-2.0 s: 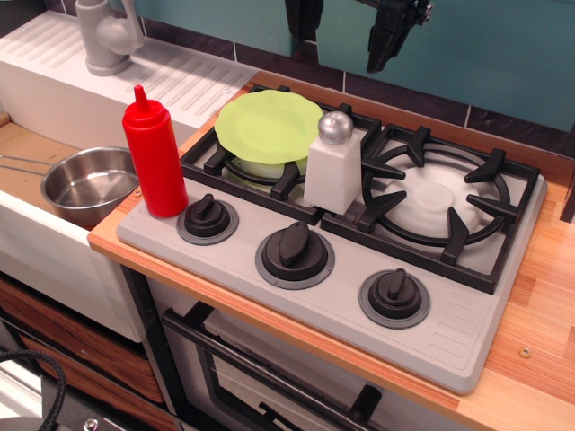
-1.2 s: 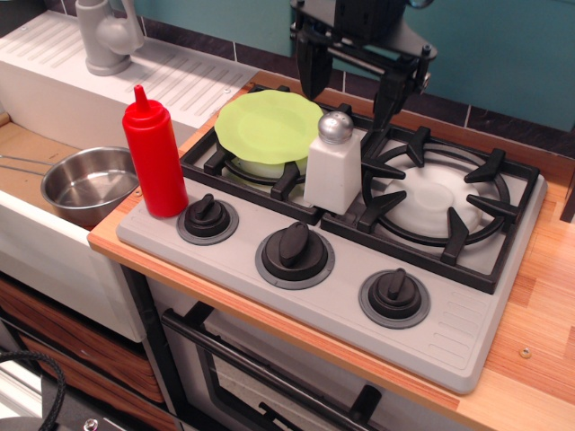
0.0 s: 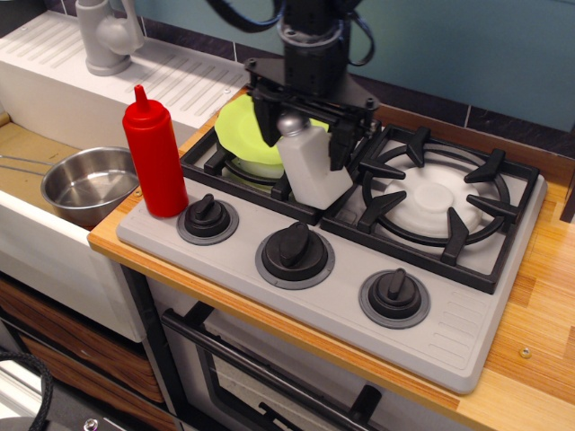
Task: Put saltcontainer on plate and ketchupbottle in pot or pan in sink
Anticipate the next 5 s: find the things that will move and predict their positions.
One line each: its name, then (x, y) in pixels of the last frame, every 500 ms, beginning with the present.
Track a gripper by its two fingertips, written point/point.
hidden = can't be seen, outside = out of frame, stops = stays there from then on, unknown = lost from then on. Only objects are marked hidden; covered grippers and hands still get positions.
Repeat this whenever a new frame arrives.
white salt shaker with silver cap: (312, 163) (329, 162) (327, 157) (317, 125) (274, 83) (252, 45) (256, 54) (275, 73) (287, 107) stops
black robot gripper: (270, 145)/(337, 170) (302, 143)/(352, 164) (302, 135)/(353, 156) (292, 106)/(341, 128) (252, 65)/(293, 85) (229, 28)/(265, 48) (232, 36)/(270, 57) (250, 48)/(292, 69) (256, 48)/(313, 75) (248, 50)/(302, 79) (228, 14)/(280, 44)

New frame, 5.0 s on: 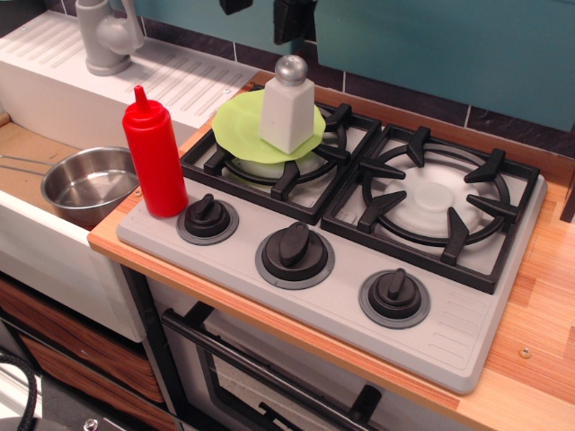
black robot gripper: (228, 14)/(280, 44) (212, 12)/(262, 41) (156, 3)/(200, 31) (101, 34)/(150, 65) (94, 71)/(148, 103) (107, 91)/(163, 123) (126, 101)/(179, 133) (122, 110)/(177, 137) (123, 121)/(180, 145) (123, 130)/(181, 154) (120, 136)/(169, 158)

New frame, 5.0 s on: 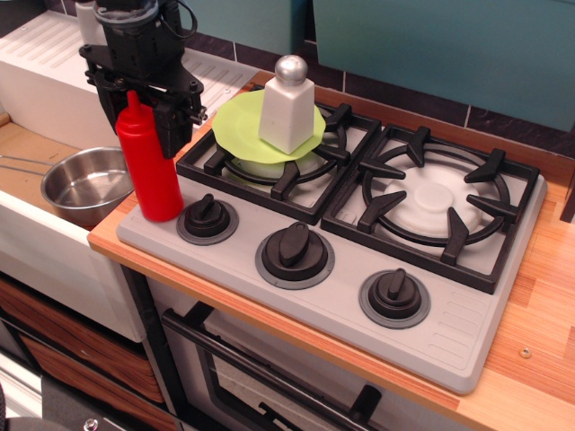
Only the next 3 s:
red ketchup bottle: (149, 162) (122, 128) (89, 115) (79, 109) (72, 125) (84, 157) (97, 163)
black robot gripper: (120, 136)/(169, 158) (93, 98)/(138, 126) (59, 84)/(98, 114) (50, 80)/(85, 109) (40, 83)/(73, 112) (44, 90)/(75, 116) (49, 98)/(84, 125)

